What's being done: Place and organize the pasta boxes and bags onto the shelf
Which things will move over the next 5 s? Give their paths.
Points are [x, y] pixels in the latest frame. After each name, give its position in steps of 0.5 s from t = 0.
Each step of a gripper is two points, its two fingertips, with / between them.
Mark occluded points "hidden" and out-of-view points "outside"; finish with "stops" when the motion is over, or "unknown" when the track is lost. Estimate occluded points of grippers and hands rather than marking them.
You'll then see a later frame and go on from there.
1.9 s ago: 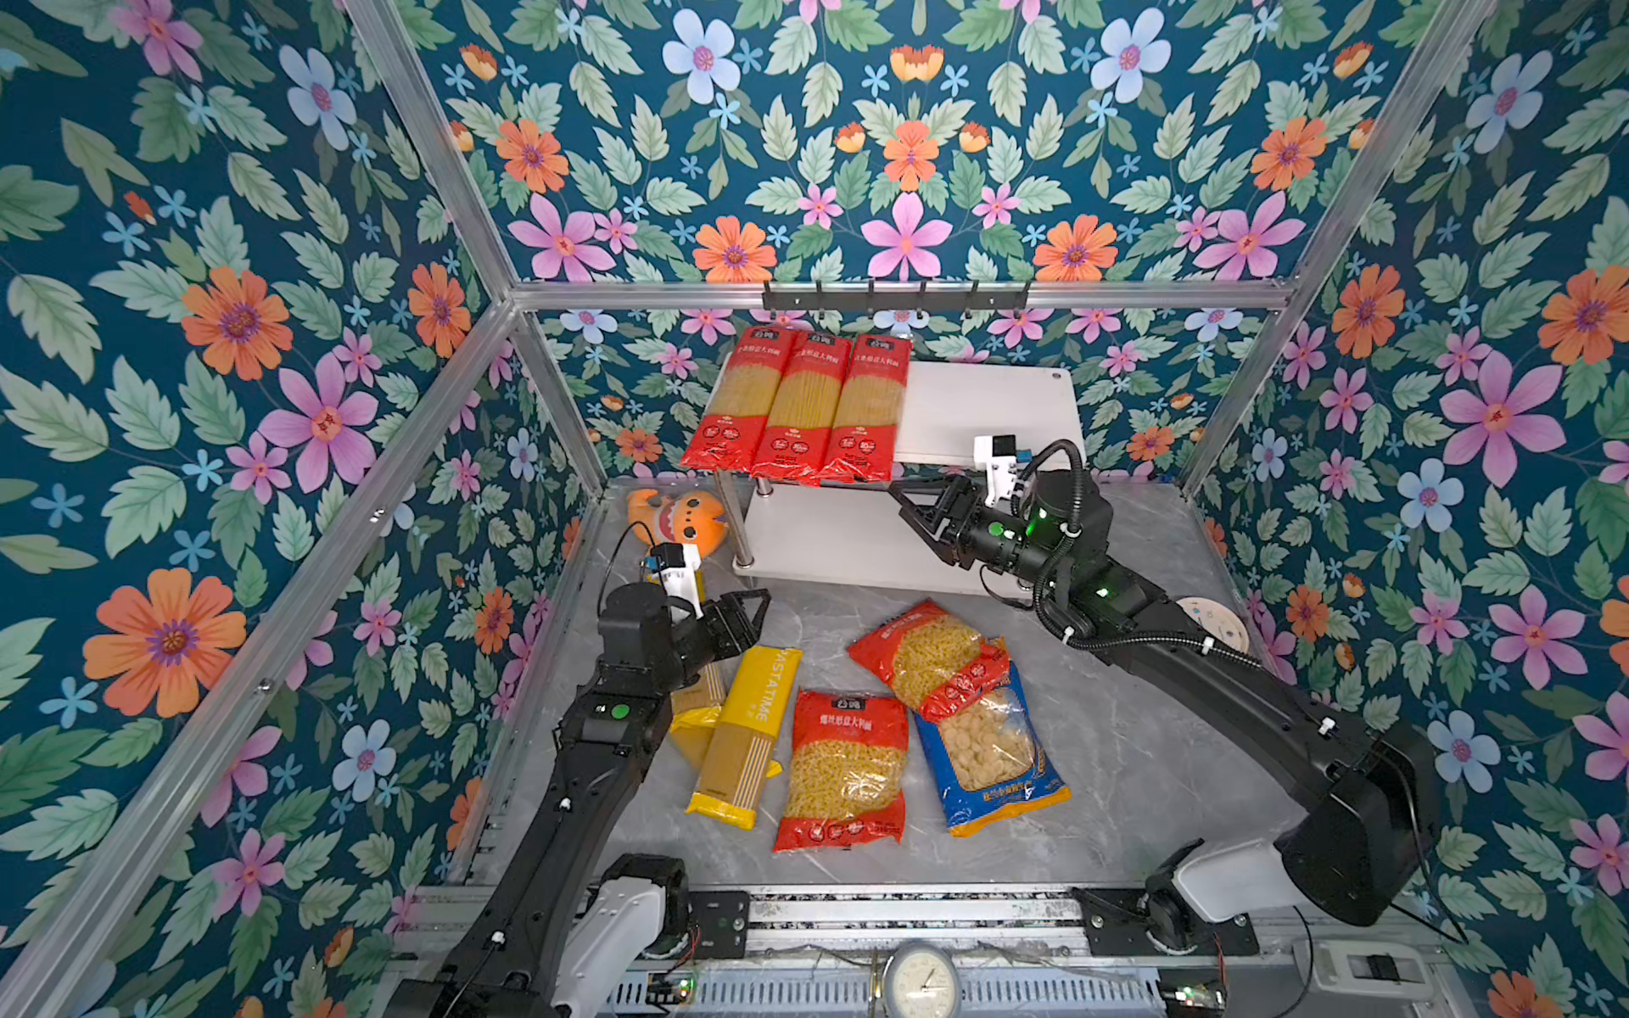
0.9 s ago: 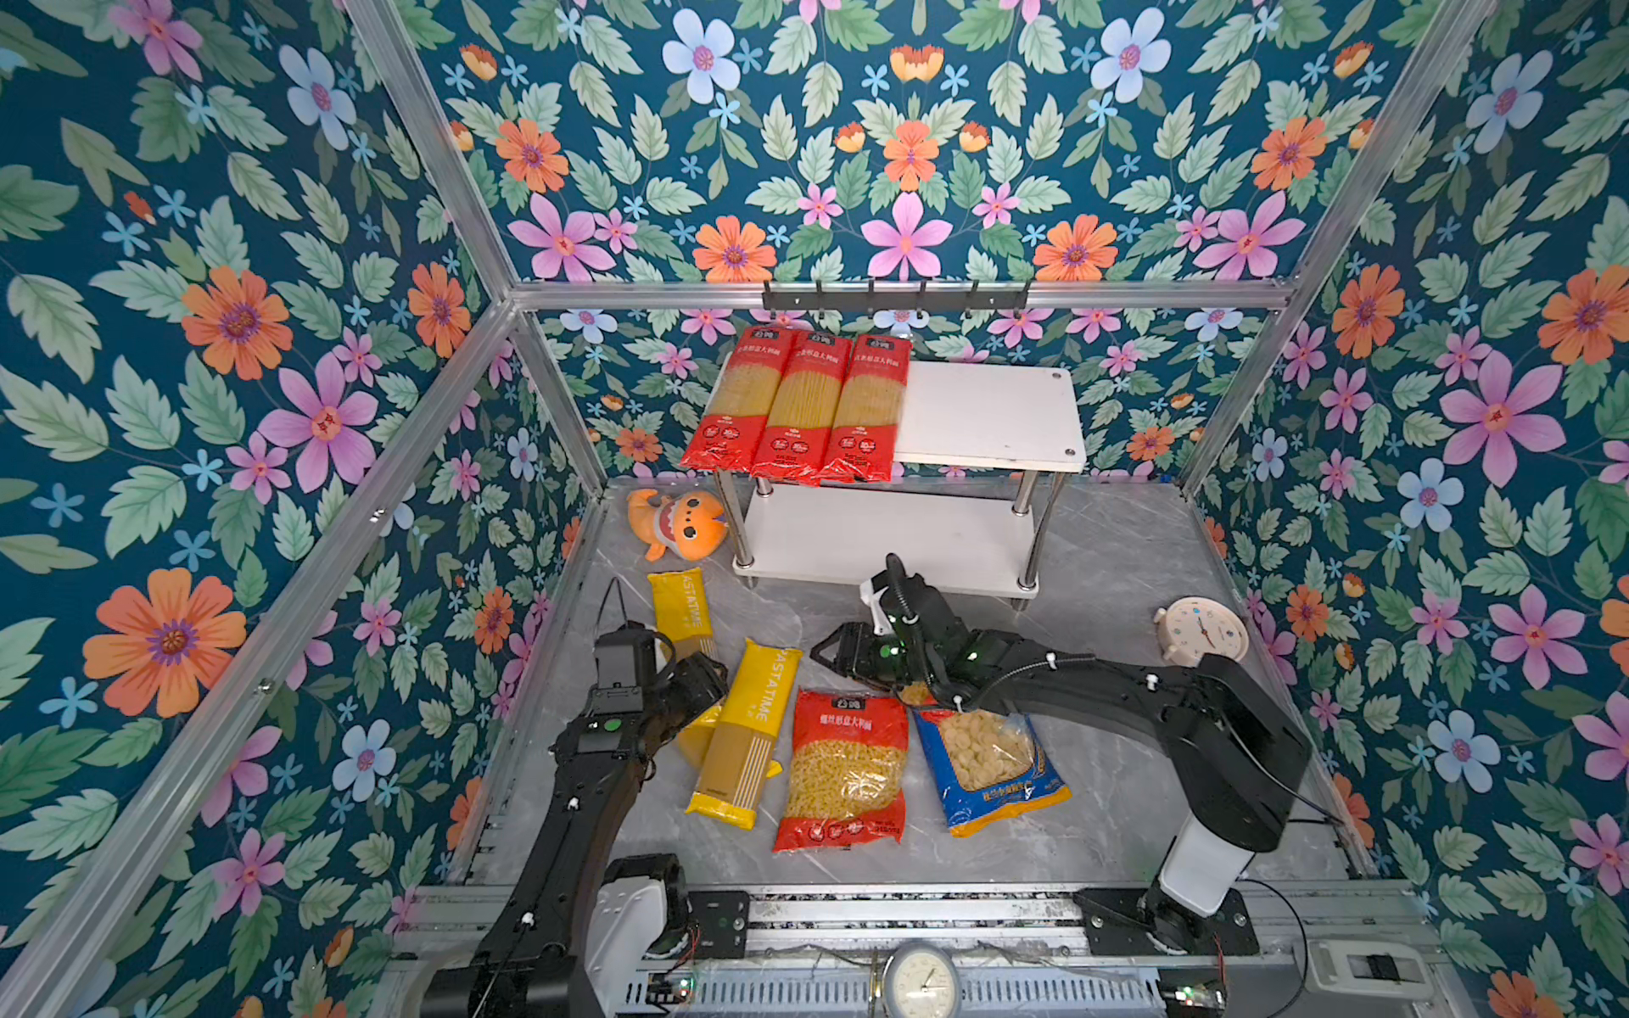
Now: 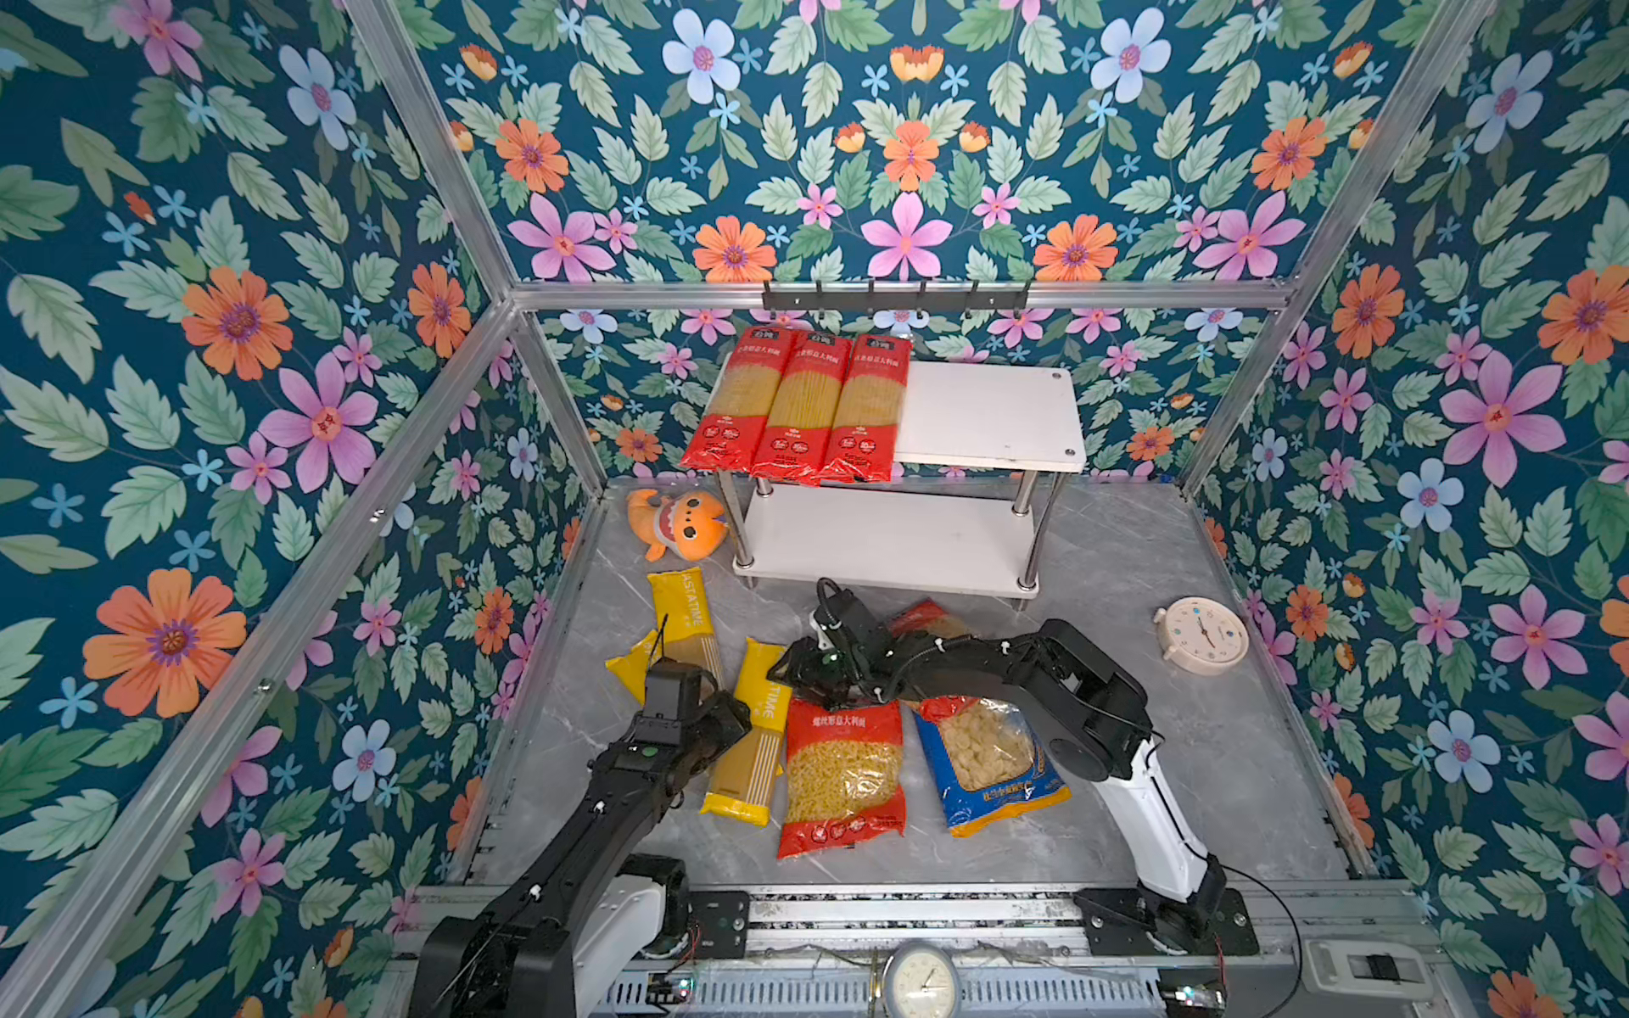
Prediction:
yellow spaghetti pack: [751, 733] [765, 715] [825, 677] [901, 631] [916, 621] [935, 576] [956, 553] [961, 485] [957, 414] [935, 412] [939, 418]
robot's left gripper: [727, 731]/[751, 711] [722, 662]/[748, 641] [739, 628]/[770, 616] [847, 627]/[874, 637] [917, 614]/[925, 622] [930, 570]/[935, 573] [961, 556]/[964, 558] [958, 528]/[972, 537] [866, 552]/[890, 563] [815, 600]/[846, 602] [809, 602]/[841, 599]
robot's right gripper: [771, 676]/[791, 687] [785, 668]/[787, 669] [840, 614]/[841, 615] [909, 583]/[910, 582] [931, 572]/[932, 572] [954, 673]/[967, 657] [965, 657]/[978, 646] [974, 621]/[976, 619] [955, 485]/[957, 489] [932, 458]/[934, 465] [949, 458]/[957, 486]

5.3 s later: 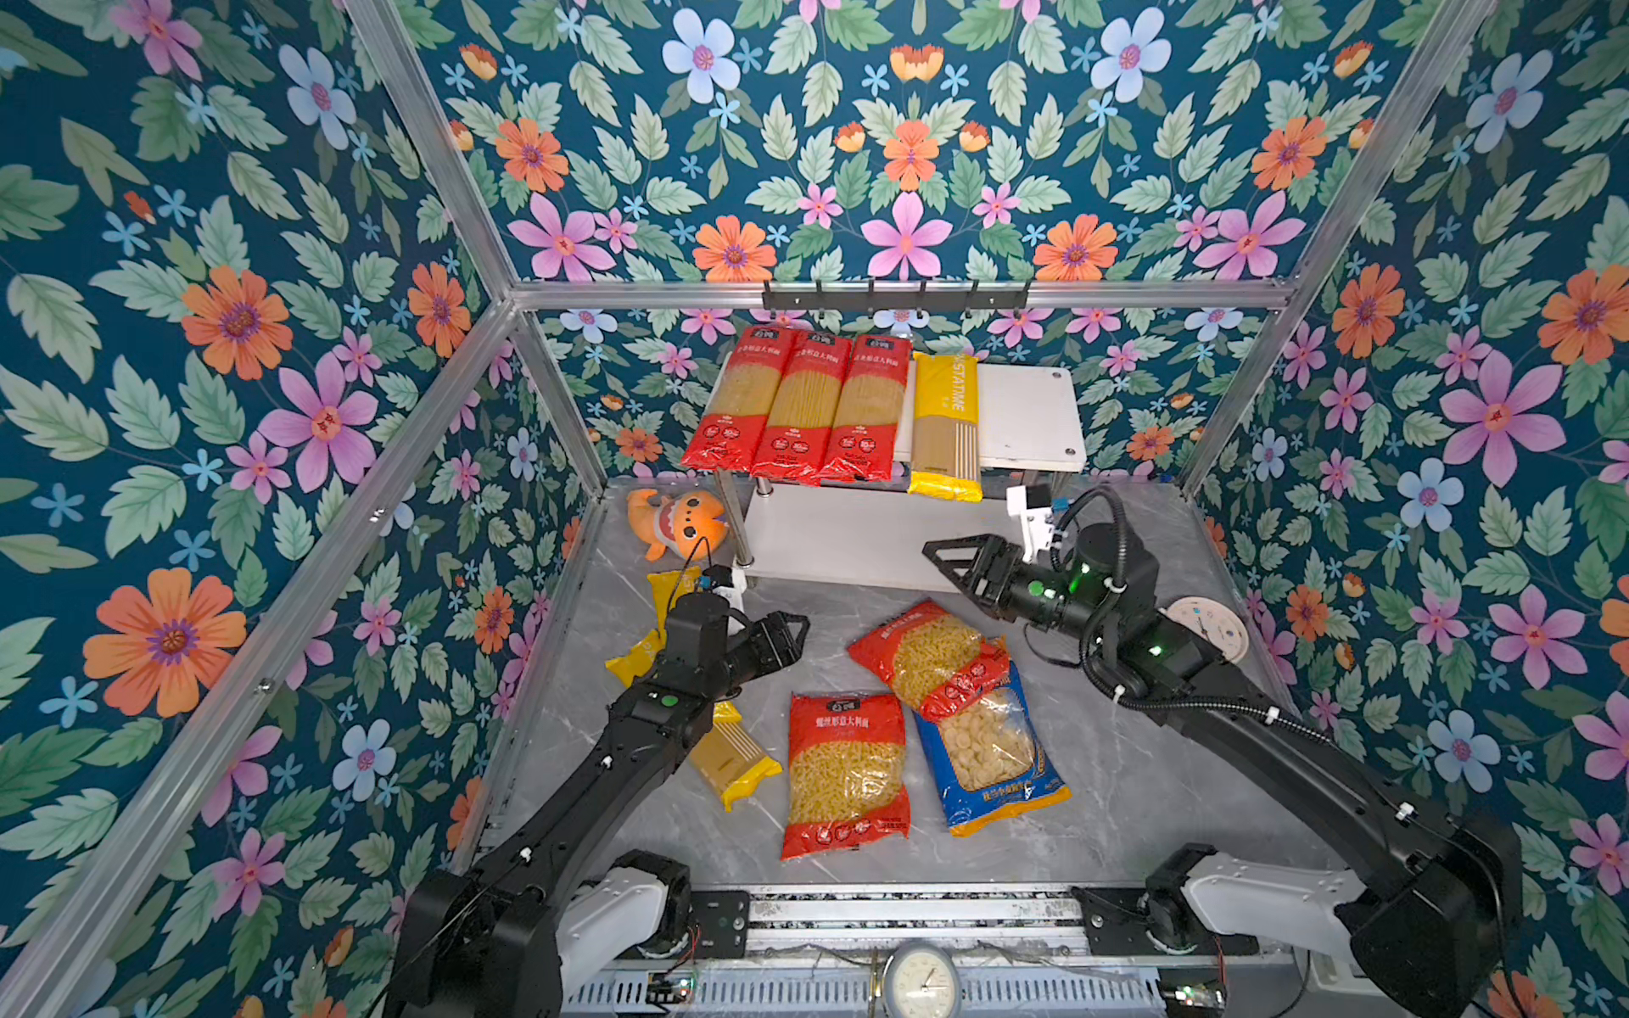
yellow spaghetti pack: [690, 646] [690, 646] [692, 646] [717, 654] [827, 682] [832, 686] [837, 689] [839, 689] [853, 685] [853, 640] [847, 590]
robot's left gripper: [773, 636]/[807, 622] [658, 681]/[693, 648] [668, 698]/[690, 671] [672, 674]/[687, 659] [705, 659]/[726, 643] [778, 688]/[798, 672] [800, 694]/[814, 683] [808, 686]/[825, 673] [803, 674]/[819, 660] [784, 633]/[803, 623] [825, 625]/[843, 640]
robot's right gripper: [926, 548]/[941, 565] [798, 652]/[830, 655] [717, 676]/[747, 677] [728, 690]/[730, 690] [846, 721]/[850, 723] [867, 703]/[887, 710] [842, 687]/[866, 694] [846, 677]/[867, 683] [851, 676]/[852, 677] [859, 639]/[860, 640] [863, 603]/[864, 602]

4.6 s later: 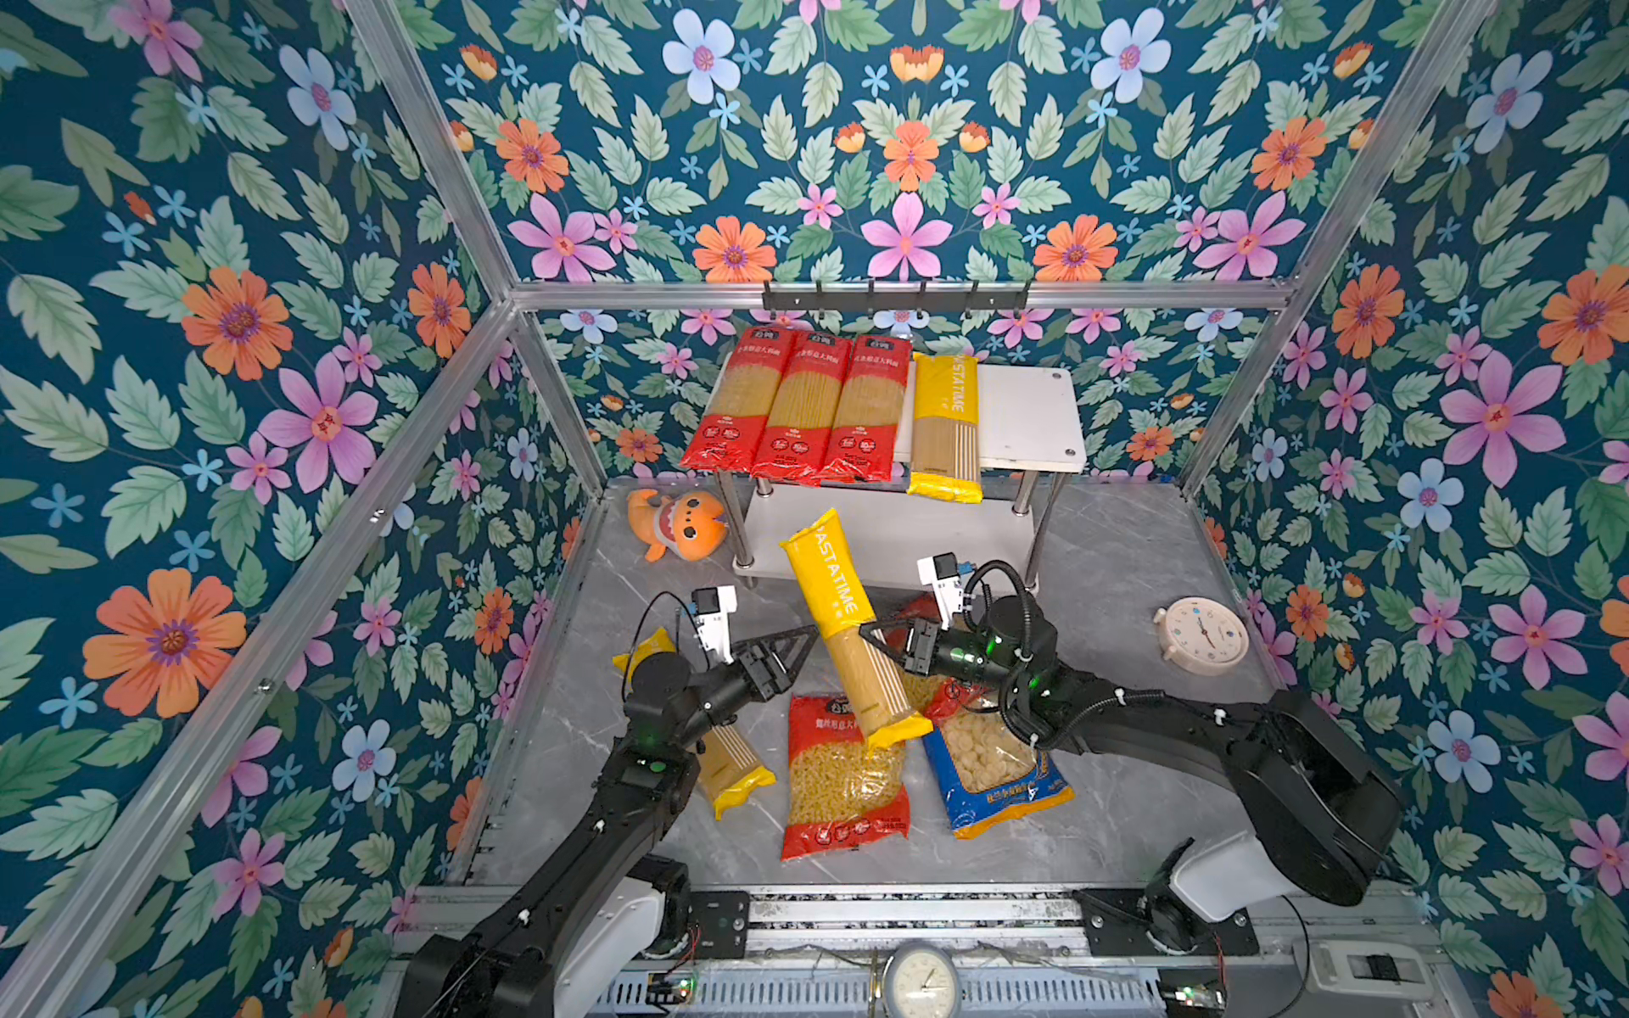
yellow spaghetti pack: [853, 629] [845, 580] [875, 524] [909, 478] [972, 457] [1036, 420] [1021, 420] [1004, 420] stops
robot's left gripper: [795, 634]/[815, 630] [835, 617]/[852, 636] [891, 574]/[892, 577] [927, 514]/[930, 516] [961, 493]/[967, 494] [935, 471]/[955, 473] [850, 546]/[874, 544] [843, 555]/[868, 552] [844, 558]/[869, 554] [841, 560]/[866, 556] [783, 589]/[813, 576]
robot's right gripper: [861, 629]/[862, 629] [864, 594]/[864, 593] [921, 555]/[922, 548] [946, 617]/[954, 605] [958, 577]/[960, 575] [1033, 490]/[1034, 494] [1010, 471]/[1011, 479] [993, 474]/[995, 482] [979, 473]/[981, 481] [979, 466]/[984, 491] [957, 585]/[969, 601]

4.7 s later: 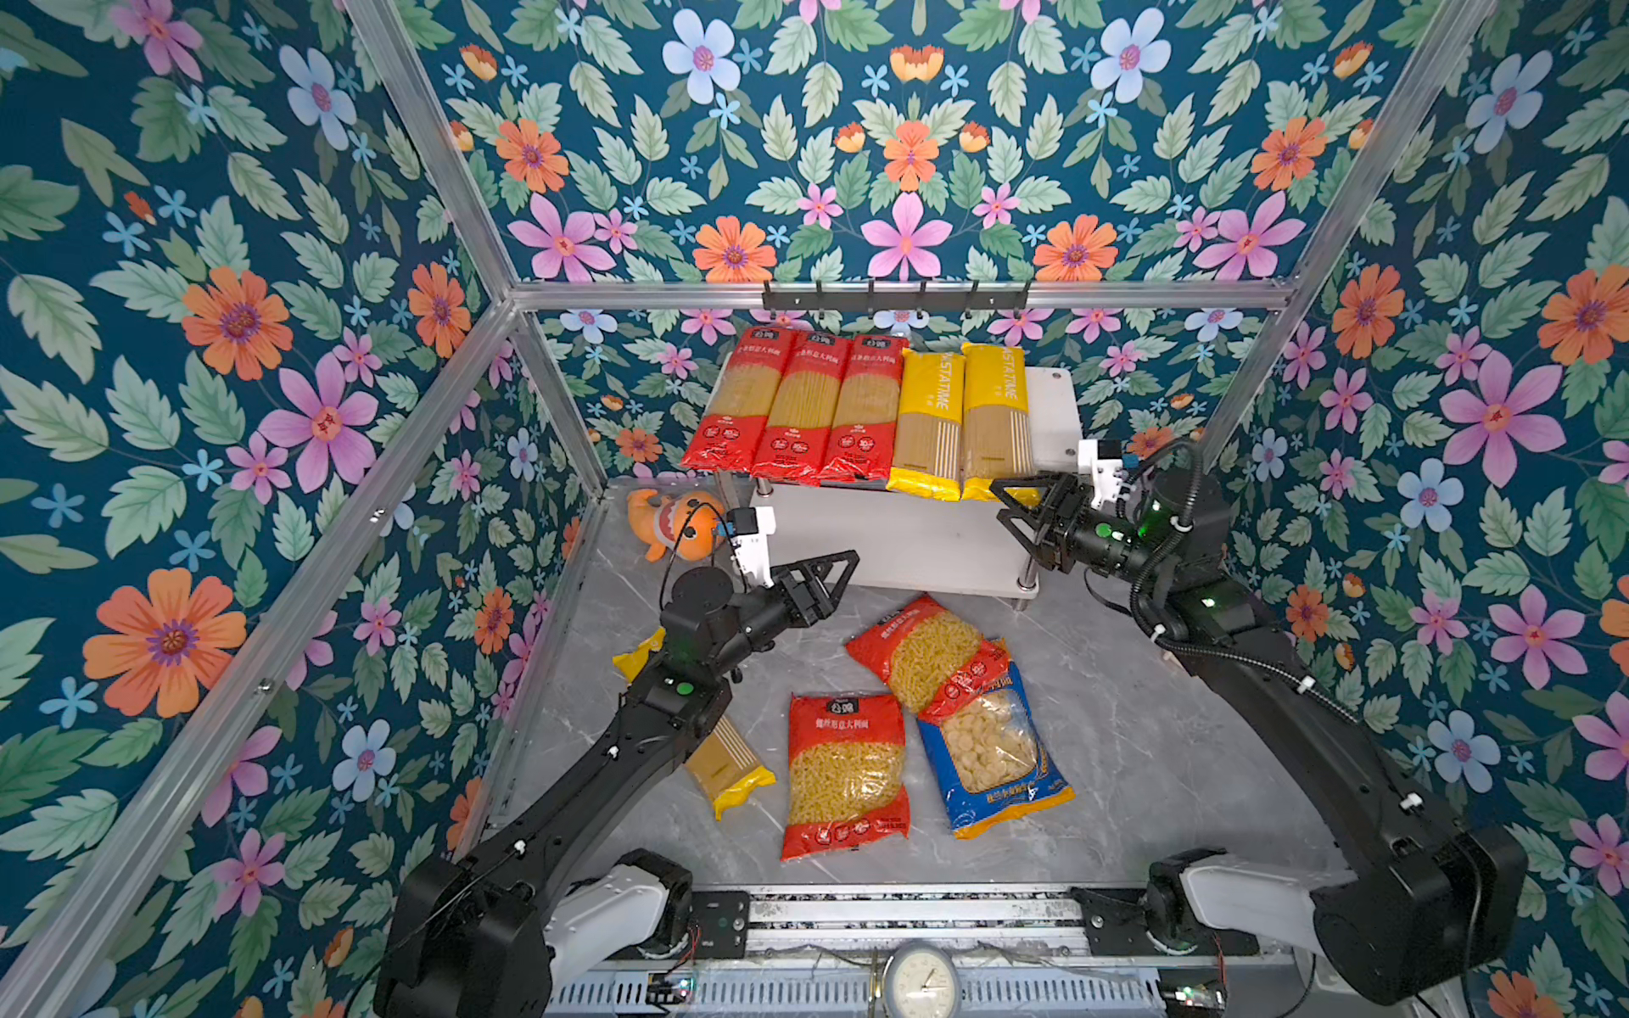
yellow spaghetti pack: [692, 720] [692, 720] [692, 720] [694, 717] [697, 713] [832, 680] [858, 692] [850, 682] [857, 686] [876, 672] [867, 628]
robot's left gripper: [830, 561]/[855, 555] [733, 637]/[766, 615] [630, 760]/[666, 713] [660, 761]/[683, 723] [678, 739]/[693, 710] [697, 713]/[717, 677] [779, 694]/[805, 669] [800, 696]/[821, 677] [820, 683]/[833, 673] [798, 644]/[816, 628] [806, 611]/[822, 603]
robot's right gripper: [993, 485]/[999, 512] [884, 661]/[899, 665] [735, 710]/[754, 703] [721, 735]/[741, 731] [727, 720]/[729, 720] [838, 691]/[839, 692] [886, 681]/[903, 688] [866, 670]/[889, 675] [862, 683]/[864, 684] [878, 671]/[879, 671] [876, 636]/[877, 635]

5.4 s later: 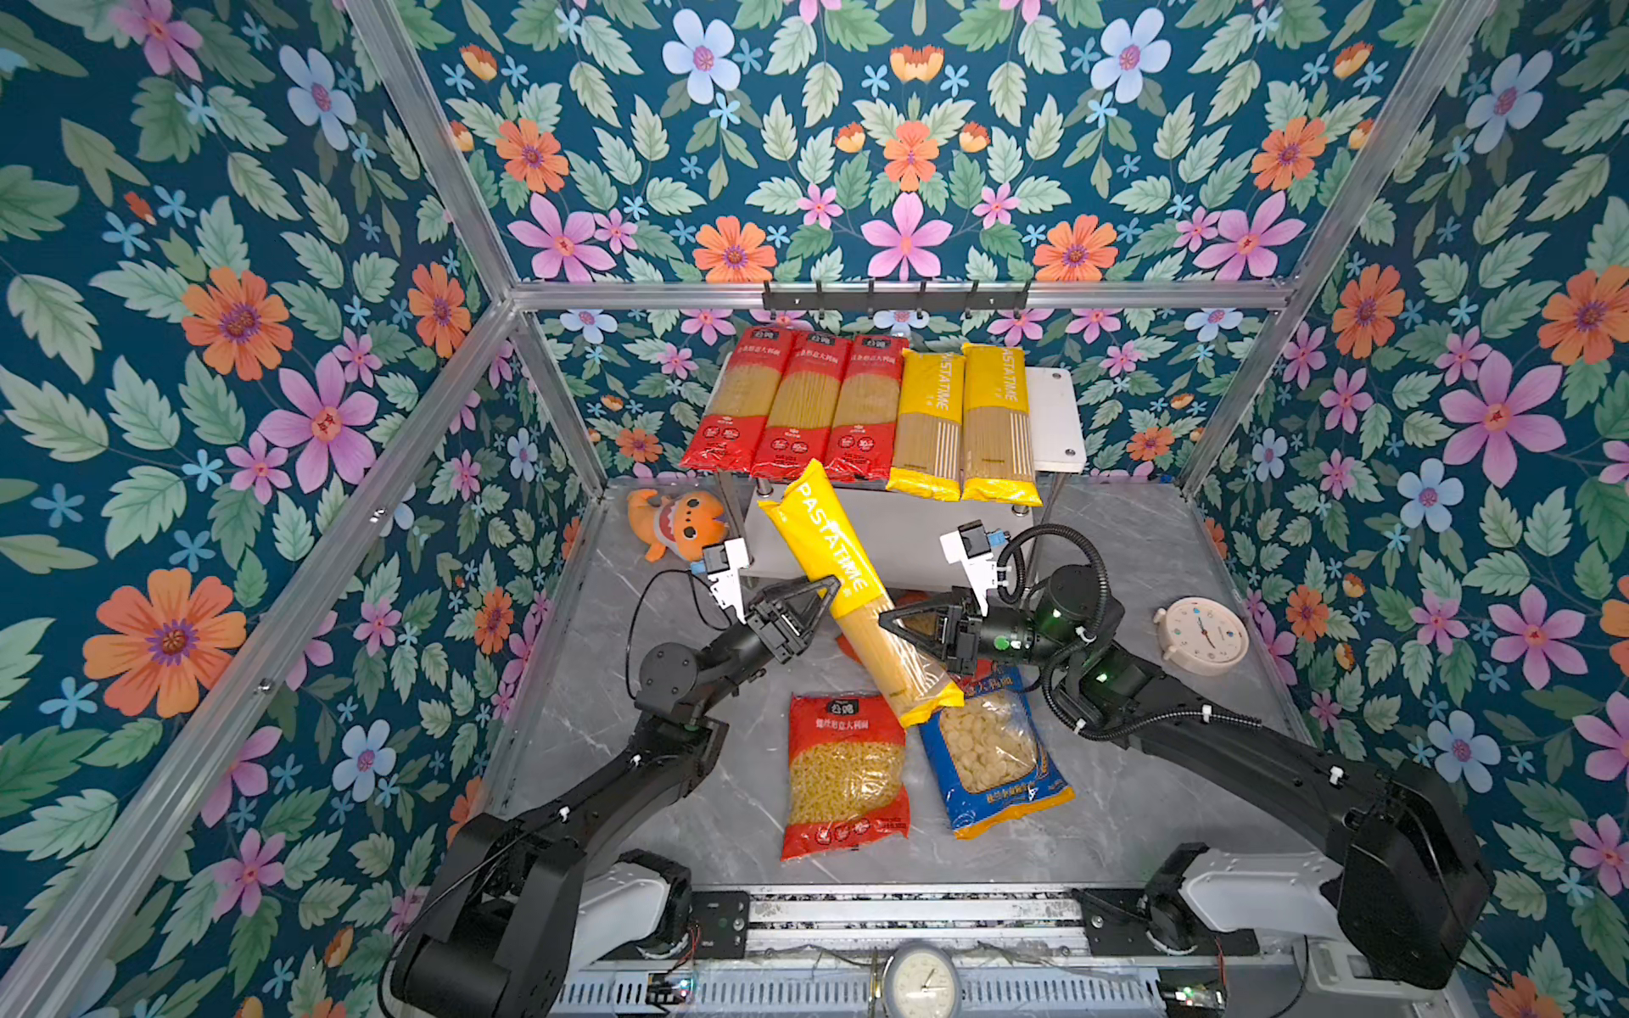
yellow spaghetti pack: [860, 593] [865, 572] [870, 555] [896, 507] [1013, 417] [1102, 420] [1086, 422] [1071, 424] stops
robot's left gripper: [829, 573]/[836, 579] [855, 541]/[856, 543] [862, 514]/[864, 515] [863, 489]/[868, 492] [854, 506]/[863, 510] [863, 548]/[876, 550] [863, 554]/[878, 556] [859, 556]/[876, 560] [832, 599]/[857, 601] [778, 687]/[814, 677] [755, 743]/[795, 726]
robot's right gripper: [881, 617]/[881, 616] [898, 614]/[903, 603] [905, 657]/[912, 645] [907, 629]/[909, 625] [996, 495]/[999, 497] [1089, 477]/[1091, 486] [1054, 465]/[1055, 475] [1055, 460]/[1057, 487] [1062, 534]/[1064, 561] [955, 698]/[977, 714] [943, 706]/[974, 716]

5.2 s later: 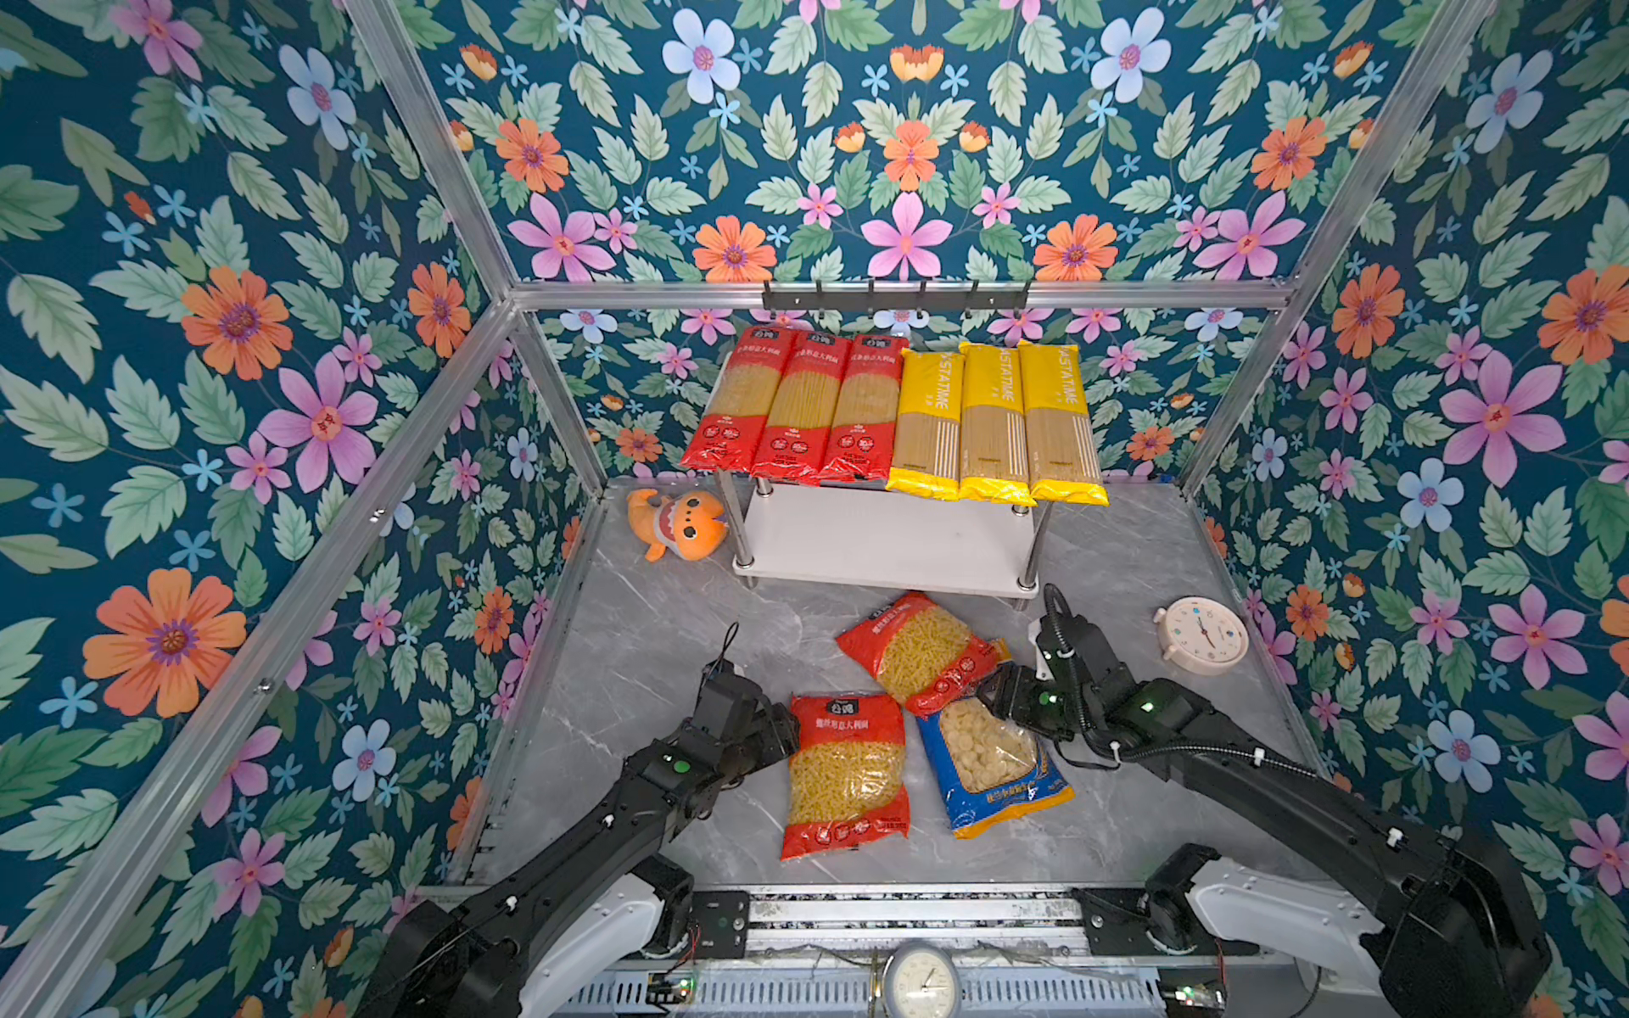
red macaroni bag: [845, 774] [845, 774] [845, 774] [845, 774] [837, 769] [825, 756] [827, 723] [853, 634] [850, 599] [830, 562] [836, 562]
robot's left gripper: [759, 743]/[798, 725] [756, 746]/[795, 728] [776, 768]/[810, 751] [799, 769]/[825, 758] [804, 761]/[824, 753] [806, 742]/[812, 739] [805, 706]/[810, 704] [792, 621]/[801, 618] [774, 586]/[793, 579] [764, 623]/[782, 614] [772, 635]/[793, 623]
robot's right gripper: [976, 696]/[1009, 709] [926, 727]/[957, 737] [865, 764]/[906, 769] [857, 776]/[898, 782] [850, 777]/[876, 781] [838, 761]/[843, 761] [843, 728]/[846, 728] [865, 639]/[867, 639] [857, 572]/[859, 573] [829, 538]/[830, 538] [857, 564]/[860, 567]

